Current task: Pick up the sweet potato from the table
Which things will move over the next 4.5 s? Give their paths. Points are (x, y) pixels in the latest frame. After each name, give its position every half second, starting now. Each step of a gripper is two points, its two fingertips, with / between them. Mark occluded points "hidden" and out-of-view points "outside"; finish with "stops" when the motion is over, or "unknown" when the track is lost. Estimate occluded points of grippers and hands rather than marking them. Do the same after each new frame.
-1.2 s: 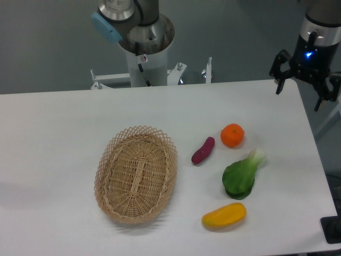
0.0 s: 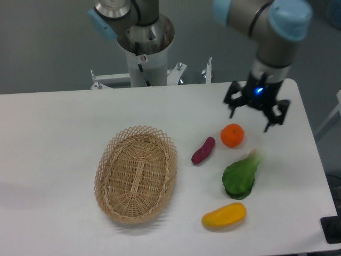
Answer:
purple sweet potato: (203, 150) (203, 150) (203, 150) (203, 150) (203, 150) (204, 152) (209, 155) (232, 160) (255, 148) (274, 127)
gripper: (264, 130)/(232, 117) (224, 144)/(199, 130) (213, 156)/(191, 141) (212, 158)/(190, 142) (211, 158)/(190, 143) (206, 156)/(198, 150) (211, 158)/(205, 154) (237, 166)/(229, 162) (261, 155)/(251, 151) (280, 133)/(270, 127)

